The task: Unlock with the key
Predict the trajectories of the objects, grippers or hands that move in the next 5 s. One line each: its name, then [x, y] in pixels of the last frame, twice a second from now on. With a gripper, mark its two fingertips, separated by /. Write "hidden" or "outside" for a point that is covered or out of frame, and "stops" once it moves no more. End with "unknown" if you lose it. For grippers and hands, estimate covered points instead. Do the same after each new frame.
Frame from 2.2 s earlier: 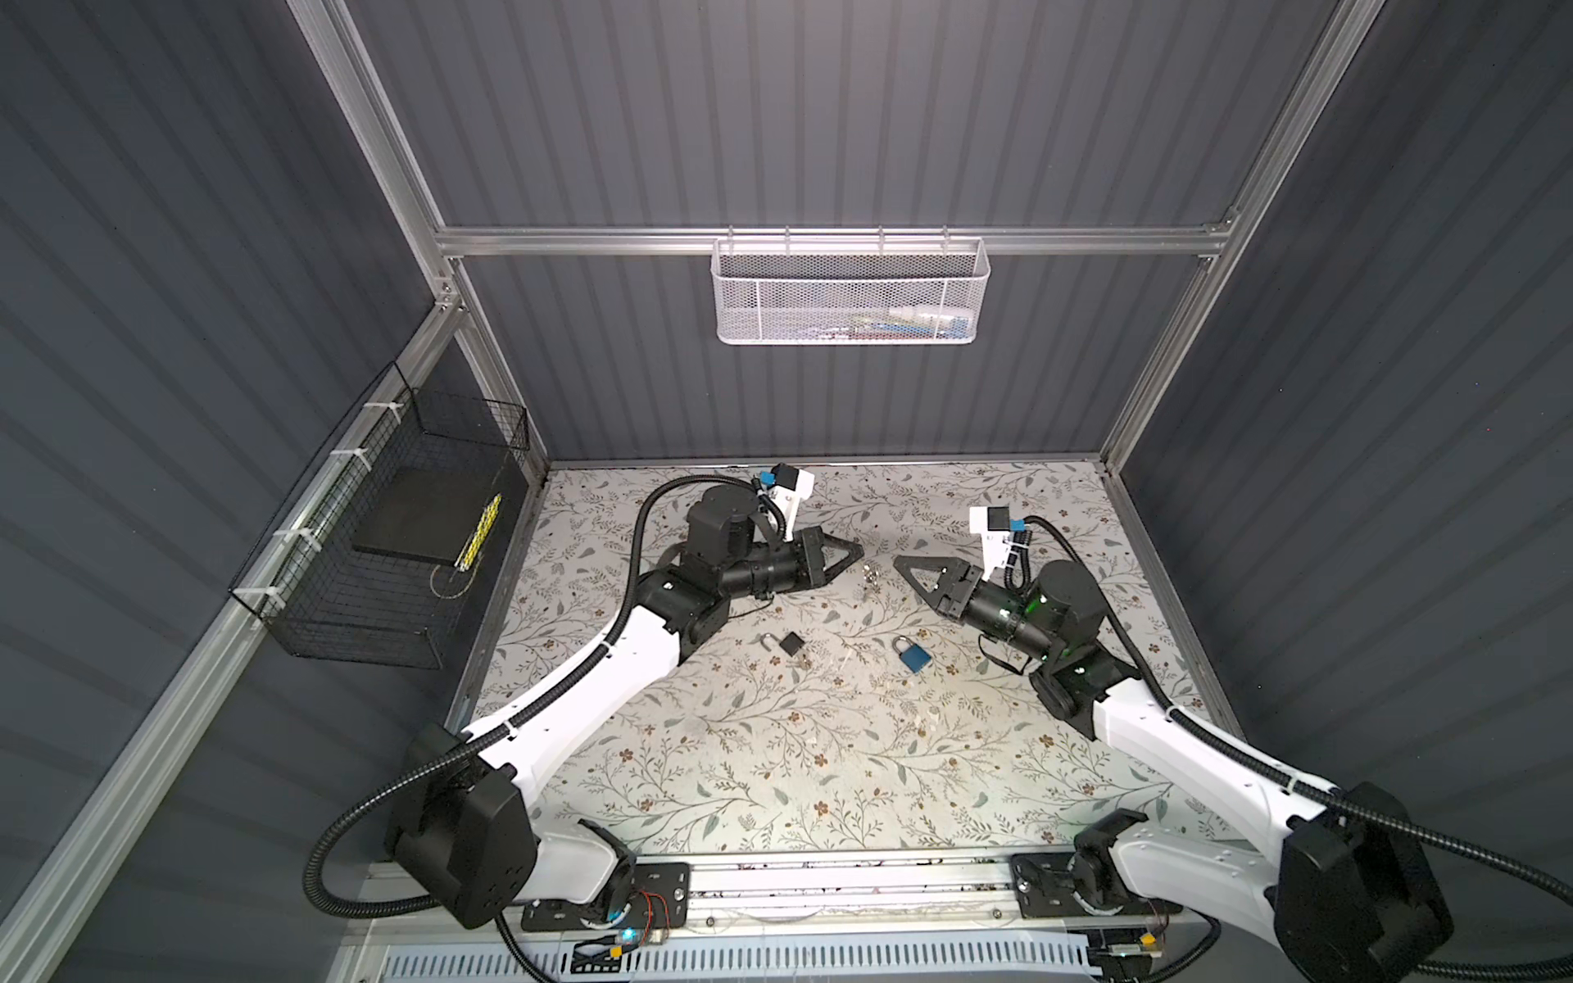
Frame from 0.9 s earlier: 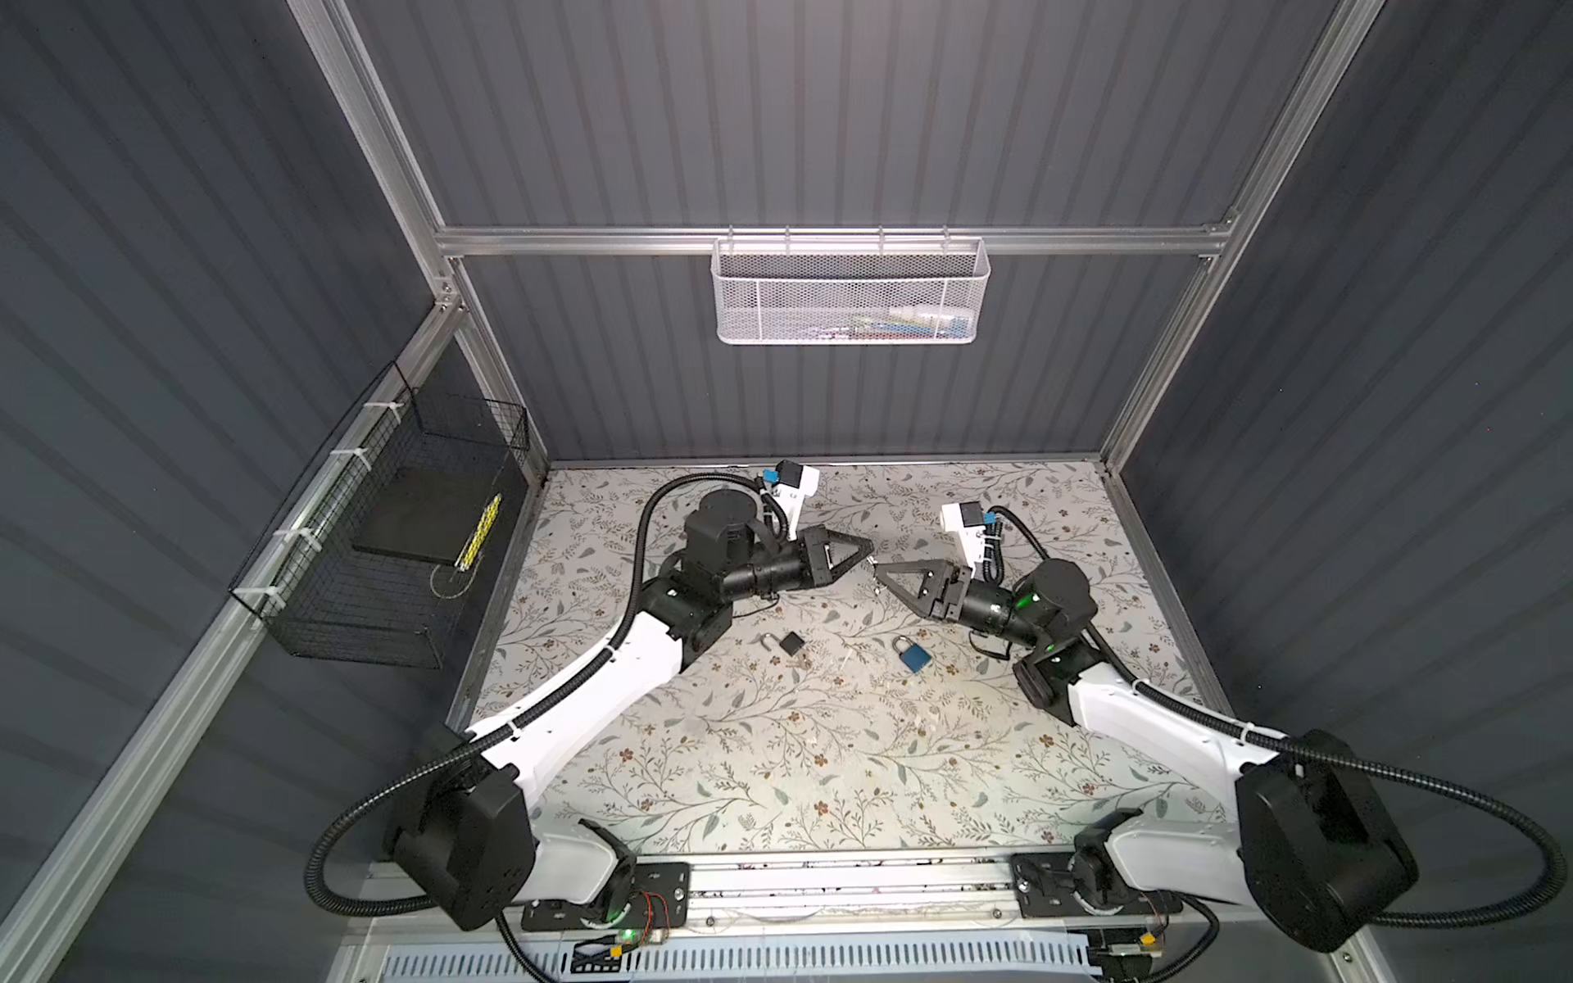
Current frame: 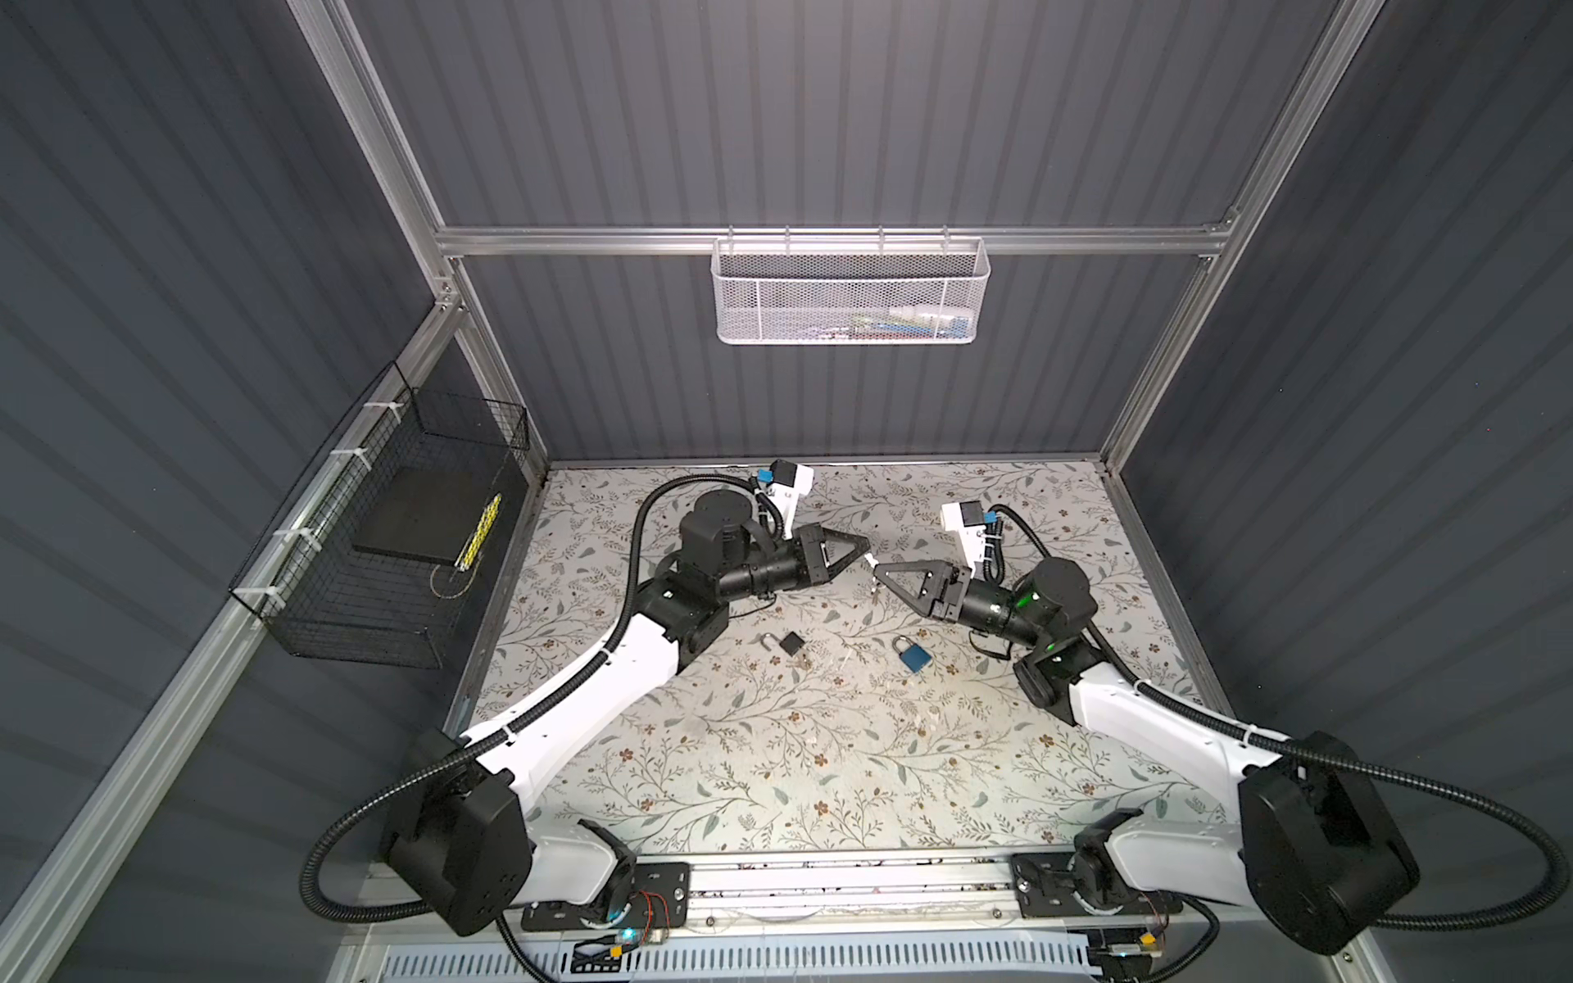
small silver key on a ring: [875, 568] [885, 568] [922, 578] [982, 610] [1004, 626] stops
robot's left gripper: [869, 545]/[869, 545] [851, 554]/[874, 548] [838, 591]/[867, 580] [868, 644]/[900, 634] [889, 662]/[923, 653] [892, 650]/[925, 641] [903, 646]/[936, 639] [908, 652]/[938, 655] [888, 658]/[911, 666] [885, 660]/[910, 667] [875, 662]/[896, 666]
robot's right gripper: [875, 572]/[875, 572] [886, 571]/[886, 571] [926, 586]/[926, 586] [985, 611]/[987, 612] [1009, 633]/[1011, 634] [1009, 642]/[1011, 643] stops

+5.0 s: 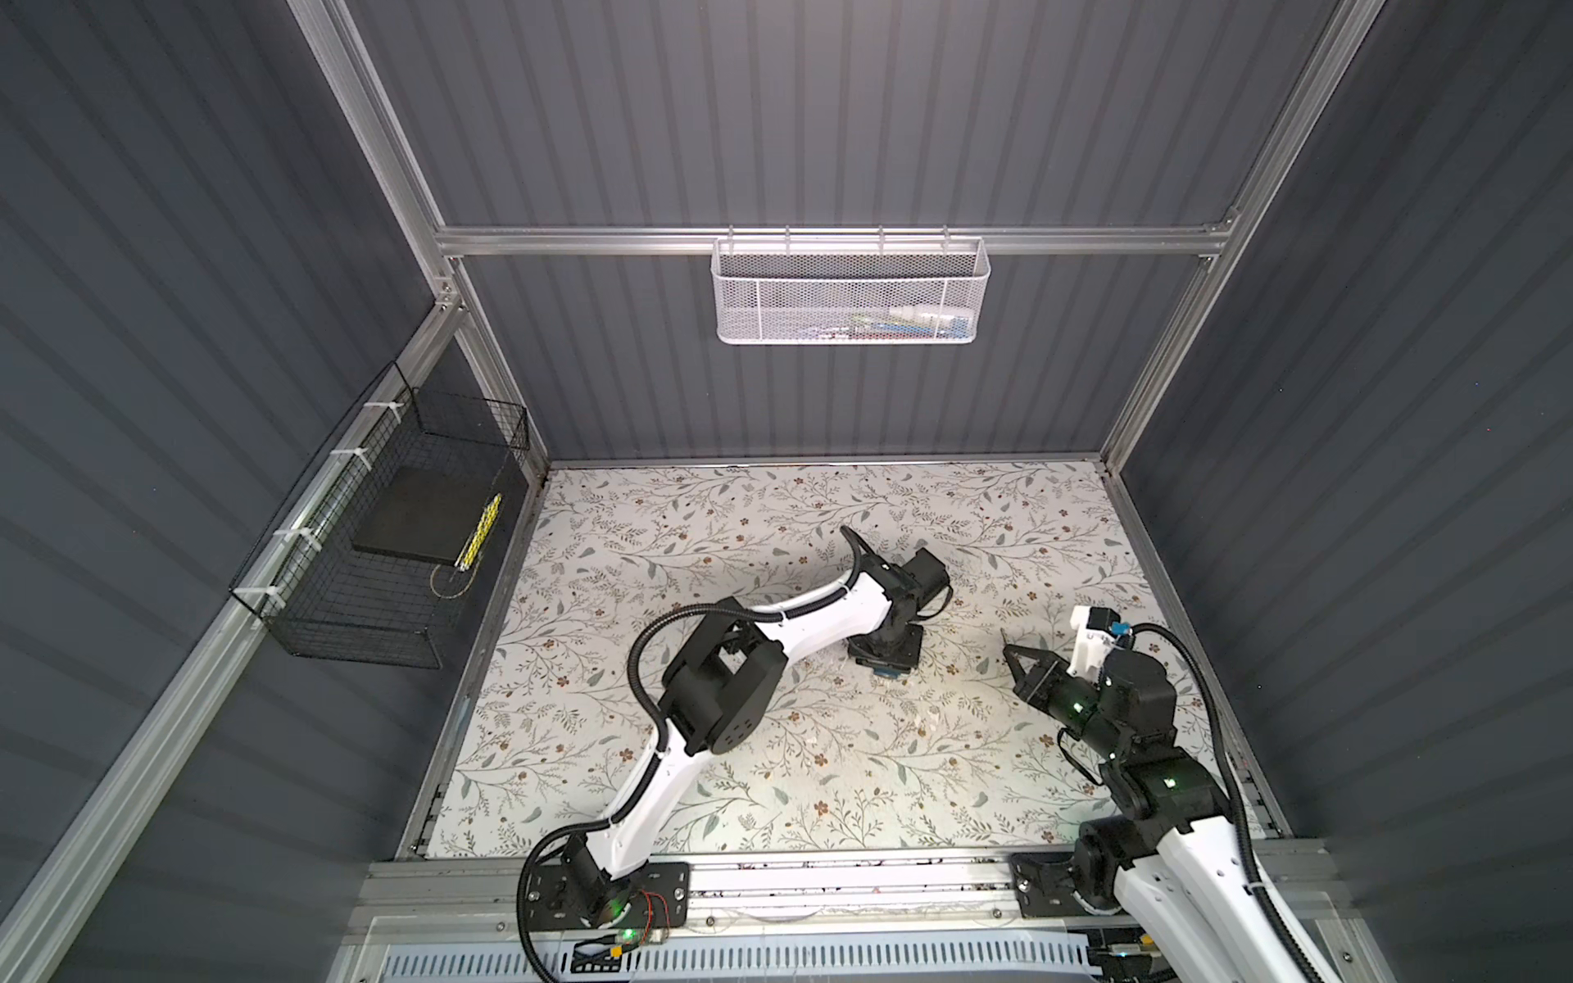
small silver key on a ring: [1000, 636] [959, 639] [914, 635] [886, 627] [859, 621] [846, 618] [837, 616] [829, 611] stops
robot's left gripper: [875, 662]/[896, 666] [823, 619]/[844, 612] [822, 604]/[842, 592] [808, 595]/[827, 582] stops
robot's right gripper: [1007, 650]/[1009, 651] [964, 645]/[965, 645] [912, 645]/[914, 645] [890, 635]/[892, 635] [859, 627]/[860, 627] [849, 624]/[850, 624] [843, 623]/[844, 623] [835, 621]/[837, 621] [831, 619]/[832, 619] stops

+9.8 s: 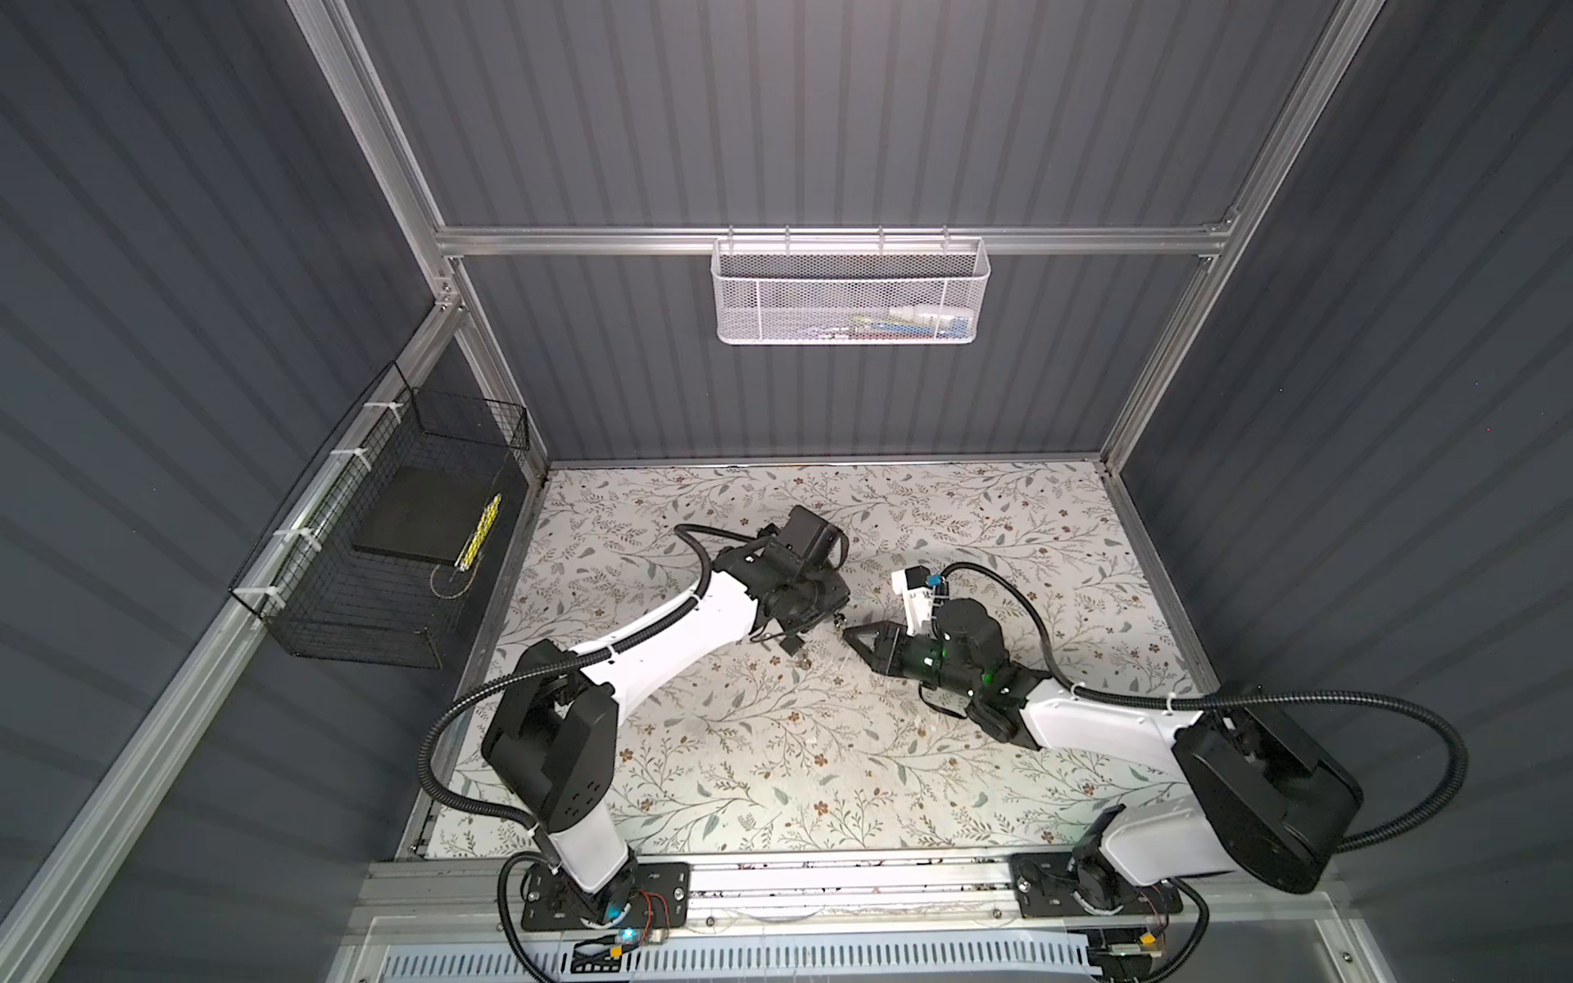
small silver key on a ring: [838, 619] [843, 619] [845, 619] [845, 612] [845, 604] [845, 594] [848, 586] [848, 585] [842, 610] [852, 621] [859, 618]
robot's left gripper: [820, 607]/[838, 593] [827, 606]/[845, 592] [832, 608]/[850, 594] [836, 604]/[854, 590] [836, 599]/[853, 585] [836, 588]/[852, 574] [838, 575]/[853, 562] [837, 570]/[852, 558] [827, 595]/[842, 580] [839, 610]/[853, 594] [845, 610]/[859, 593]
robot's right gripper: [844, 633]/[848, 634] [860, 641]/[868, 642] [855, 625]/[863, 629] [848, 615]/[853, 618] [851, 609]/[851, 609] [850, 598]/[850, 599] [849, 588]/[849, 589] [849, 585]/[849, 586] [865, 616]/[872, 621] [872, 623]/[890, 620] [856, 615]/[873, 611]

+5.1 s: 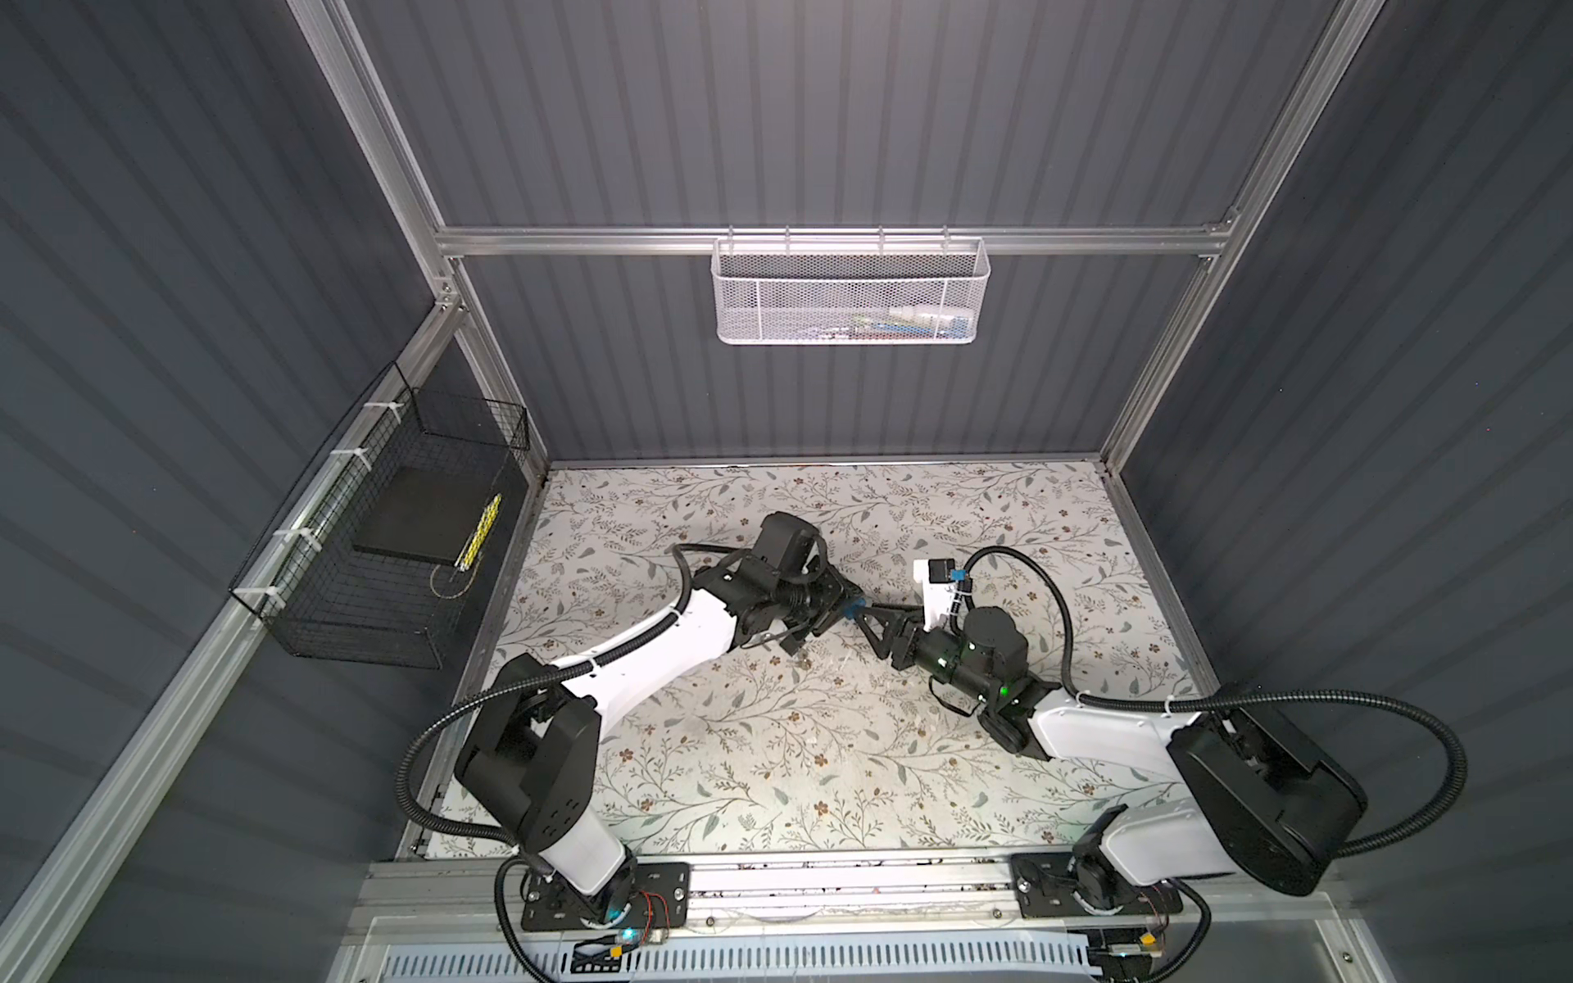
blue padlock: [853, 607] [858, 605] [860, 602] [872, 609] [883, 615] [895, 622] [897, 622] [903, 620] stops
robot's left gripper: [846, 610]/[860, 593] [853, 607]/[866, 590] [851, 606]/[869, 582] [822, 582]/[843, 560] [843, 575]/[865, 560] [873, 592]/[891, 584] [872, 600]/[883, 596] [876, 604]/[885, 601] stops
robot's right gripper: [853, 611]/[870, 608] [847, 601]/[857, 599] [852, 602]/[857, 601] [876, 607]/[880, 606] [903, 616]/[907, 615] [899, 628]/[902, 626] [898, 630]/[901, 628] [906, 625]/[909, 623] stops

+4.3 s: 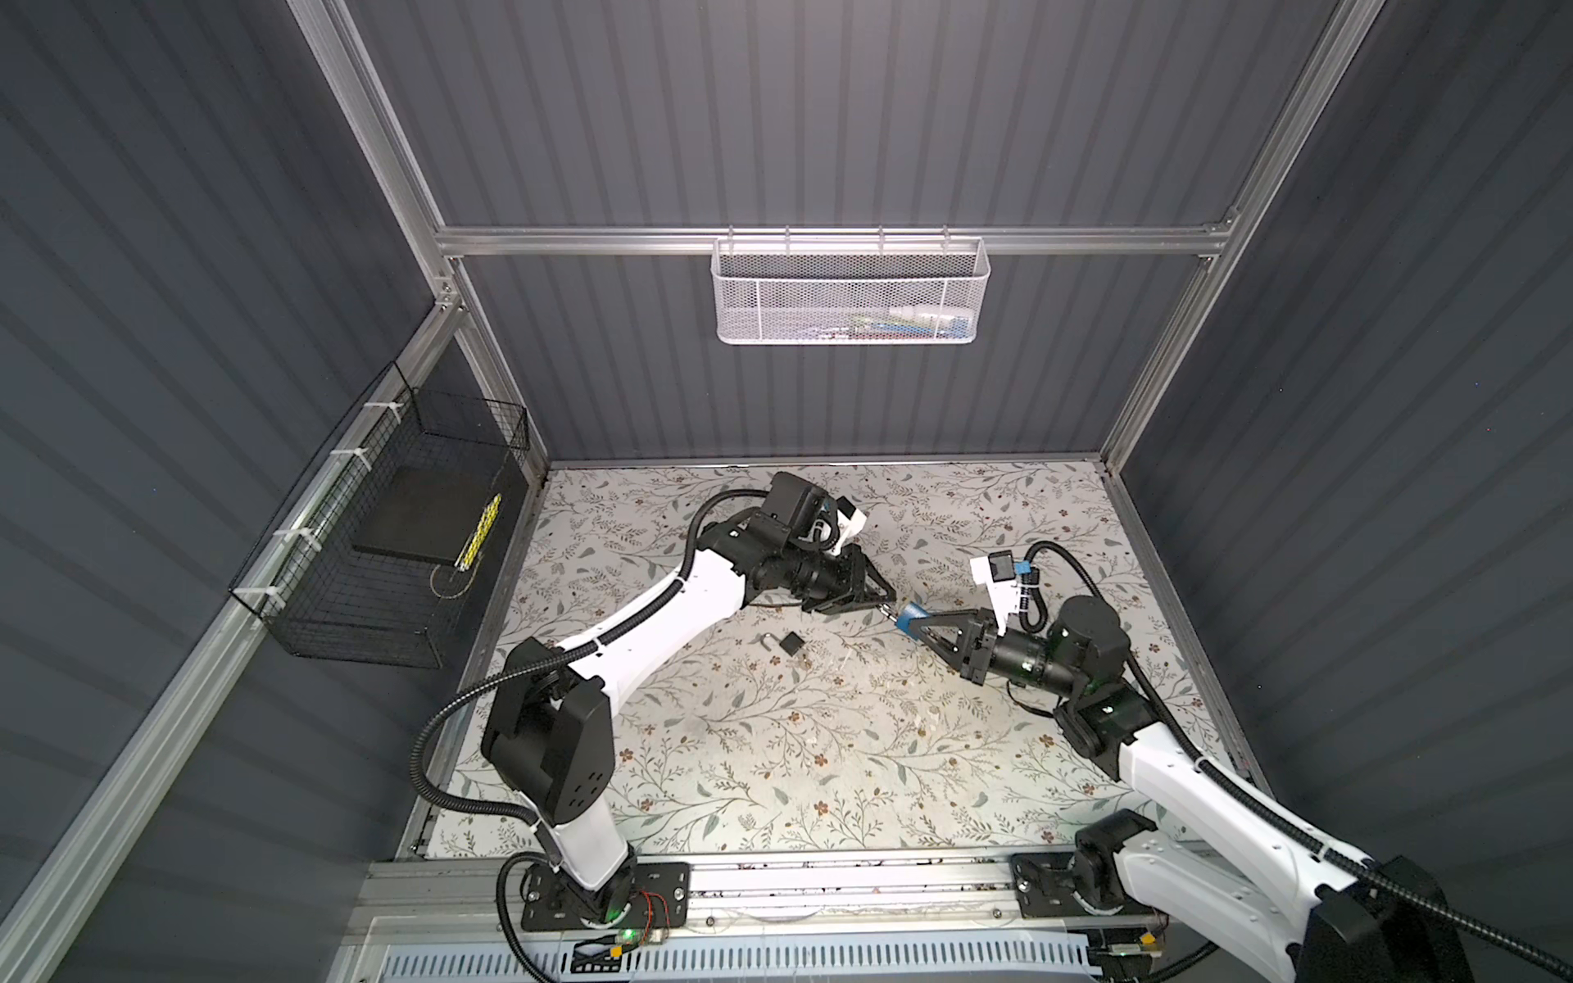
robot's left gripper: [883, 603]/[895, 598] [889, 601]/[894, 599] [886, 601]/[895, 598] [846, 600]/[862, 593] [818, 615]/[837, 607] [810, 621]/[830, 613] [809, 620]/[829, 612] [805, 620]/[827, 611] [758, 624]/[798, 610] [680, 607]/[742, 596] [582, 598]/[646, 586]
robot's right gripper: [910, 624]/[913, 621] [912, 620]/[915, 618] [917, 619]/[920, 617] [925, 614]/[928, 612] [915, 618]/[919, 619] [904, 633]/[908, 635] [897, 629]/[905, 635] [912, 622]/[929, 631] [937, 620]/[969, 631] [967, 597]/[1021, 611] [1022, 589]/[1090, 603]

